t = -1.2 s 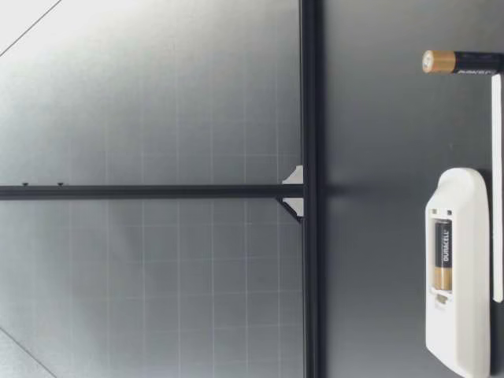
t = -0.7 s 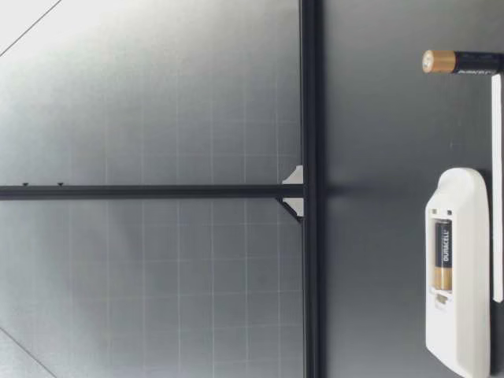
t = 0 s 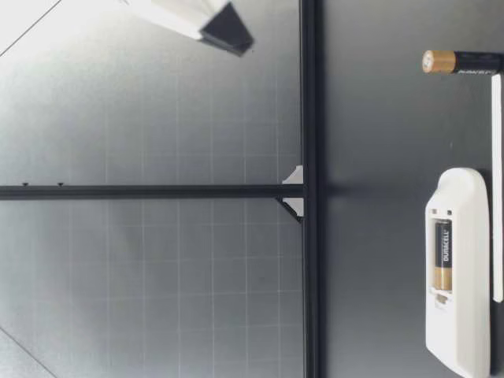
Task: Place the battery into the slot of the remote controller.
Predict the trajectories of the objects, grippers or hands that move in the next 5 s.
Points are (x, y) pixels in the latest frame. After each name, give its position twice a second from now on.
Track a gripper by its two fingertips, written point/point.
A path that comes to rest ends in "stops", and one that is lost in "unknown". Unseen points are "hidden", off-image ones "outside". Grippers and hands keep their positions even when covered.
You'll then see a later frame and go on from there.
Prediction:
black and copper Duracell battery: (463, 62) (463, 62) (463, 62) (436, 86) (390, 124) (345, 163) (351, 209) (383, 229) (411, 237) (431, 243) (443, 250)
robot's left gripper: outside outside outside outside outside outside outside (383, 365)/(383, 365) (404, 369)/(404, 369) stops
robot's right gripper: (215, 36)/(215, 36) (328, 42)/(307, 59) (403, 51)/(368, 67) (432, 53)/(393, 69) (422, 58)/(407, 65) (327, 117)/(319, 119) (312, 189)/(307, 186) (345, 208)/(338, 204) (382, 222)/(372, 218) (415, 209)/(403, 206) (424, 218)/(407, 215)

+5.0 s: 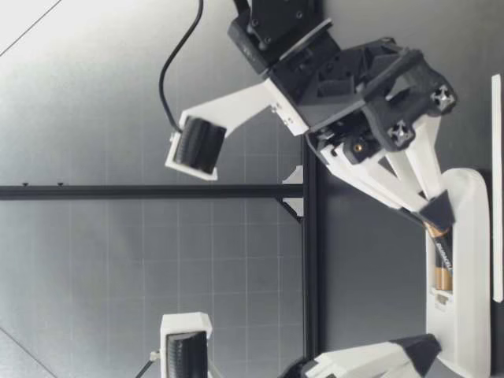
robot's left gripper: (406, 367)/(406, 367) (407, 368)/(407, 368) (408, 370)/(408, 370) (408, 371)/(408, 371) (408, 371)/(408, 371) (409, 372)/(409, 372) (407, 369)/(407, 369) (362, 303)/(362, 303) (407, 265)/(407, 265) (401, 256)/(401, 256) (218, 257)/(218, 257)
robot's right gripper: (424, 218)/(407, 215) (358, 234)/(338, 218) (311, 194)/(326, 181) (383, 191)/(384, 190) (393, 206)/(393, 205) (404, 215)/(405, 214) (415, 212)/(415, 211) (331, 143)/(332, 142) (312, 94)/(312, 94) (300, 96)/(300, 96) (171, 114)/(171, 114)

